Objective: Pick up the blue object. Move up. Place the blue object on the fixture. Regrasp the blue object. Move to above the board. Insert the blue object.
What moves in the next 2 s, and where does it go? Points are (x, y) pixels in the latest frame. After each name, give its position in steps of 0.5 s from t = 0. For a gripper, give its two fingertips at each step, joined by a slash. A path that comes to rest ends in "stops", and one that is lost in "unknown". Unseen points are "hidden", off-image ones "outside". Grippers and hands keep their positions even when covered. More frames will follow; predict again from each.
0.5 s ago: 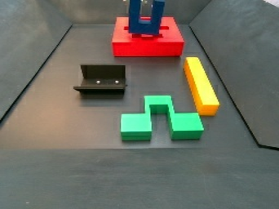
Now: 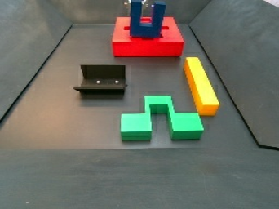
gripper: (128, 14)/(140, 15) (129, 14)/(141, 15) (130, 14)/(141, 15) (131, 16)/(142, 18) (131, 22)/(143, 23)

